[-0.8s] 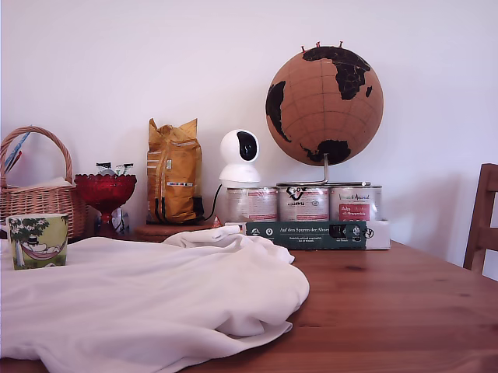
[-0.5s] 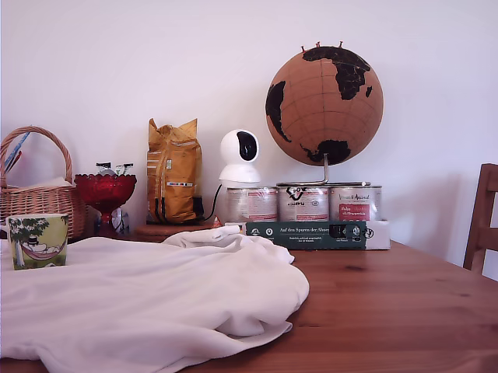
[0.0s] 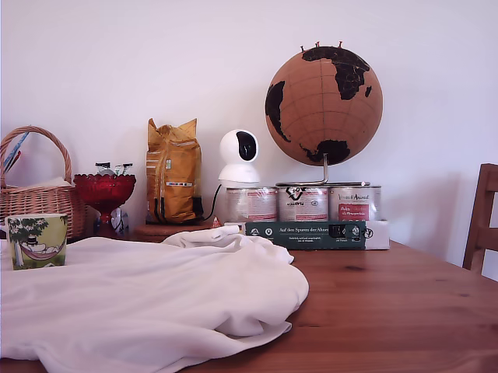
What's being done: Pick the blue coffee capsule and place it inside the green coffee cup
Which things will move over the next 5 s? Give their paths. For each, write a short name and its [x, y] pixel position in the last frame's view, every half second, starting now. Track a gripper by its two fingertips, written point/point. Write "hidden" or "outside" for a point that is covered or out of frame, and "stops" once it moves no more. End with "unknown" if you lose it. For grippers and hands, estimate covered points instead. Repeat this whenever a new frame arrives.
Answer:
blue coffee capsule: hidden hidden hidden hidden hidden hidden hidden [26, 152] [33, 192] hidden hidden
gripper: outside outside outside outside outside outside outside [9, 151]/[32, 144] [27, 182]/[50, 175] [17, 188]/[56, 178] [34, 113]/[47, 111]

